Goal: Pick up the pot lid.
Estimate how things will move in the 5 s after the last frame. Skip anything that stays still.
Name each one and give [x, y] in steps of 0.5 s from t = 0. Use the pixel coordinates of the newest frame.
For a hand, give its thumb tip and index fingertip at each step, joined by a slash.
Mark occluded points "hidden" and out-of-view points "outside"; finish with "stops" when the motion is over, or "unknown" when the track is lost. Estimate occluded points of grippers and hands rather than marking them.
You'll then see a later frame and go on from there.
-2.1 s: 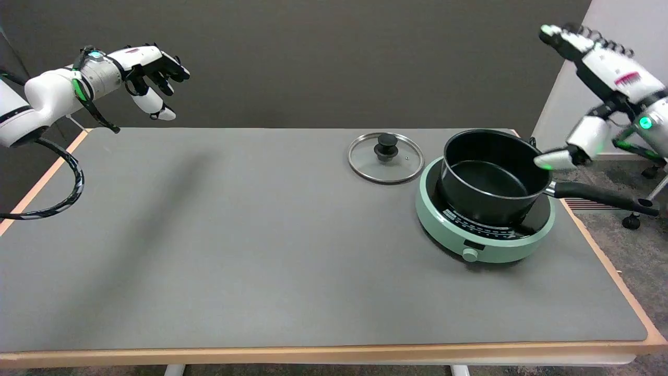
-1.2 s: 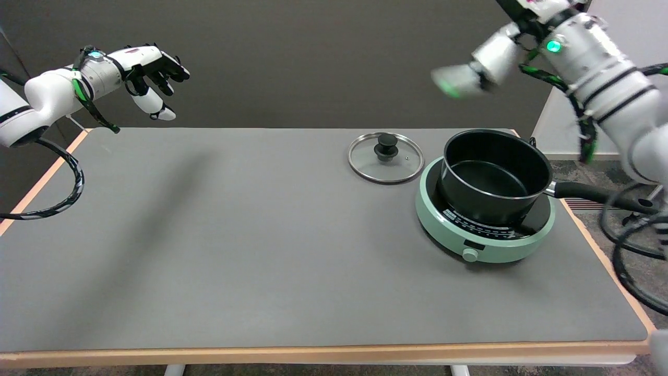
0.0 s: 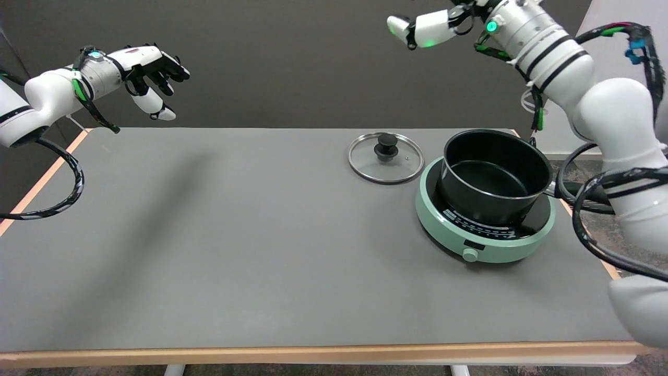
right robot hand: [389, 21]/[396, 0] [379, 73]/[375, 43] [374, 109]/[366, 81] [372, 127]/[363, 103] [369, 133]/[360, 109] [365, 132]/[357, 108] [362, 131]/[353, 107] [355, 125]/[348, 102] [361, 127]/[354, 105] [372, 137]/[367, 115] [375, 143]/[372, 119]

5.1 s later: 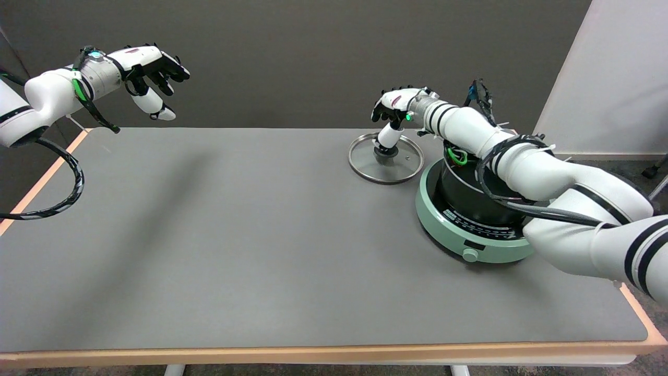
right robot hand: [376, 144]/[374, 120] [376, 149]/[376, 128] [378, 153]/[379, 137] [379, 155]/[381, 141] stops

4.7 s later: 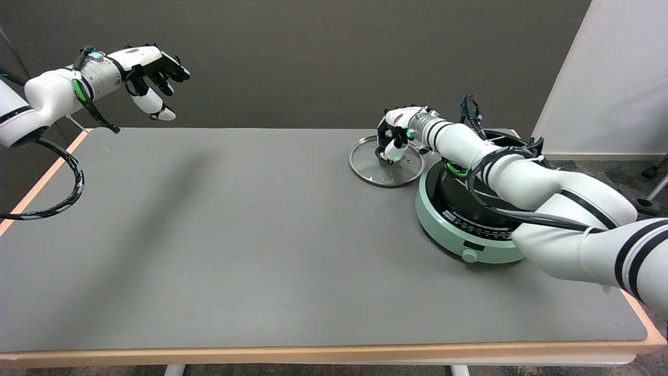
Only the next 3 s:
glass pot lid: [387, 160] [387, 160] [387, 160] [384, 153] [385, 131] [385, 114] [385, 103]
right robot hand: [383, 158]/[381, 145] [383, 158]/[381, 145] [383, 158]/[381, 145] [381, 154]/[378, 141] [386, 135]/[379, 125] [387, 119]/[380, 108] [387, 110]/[381, 98]

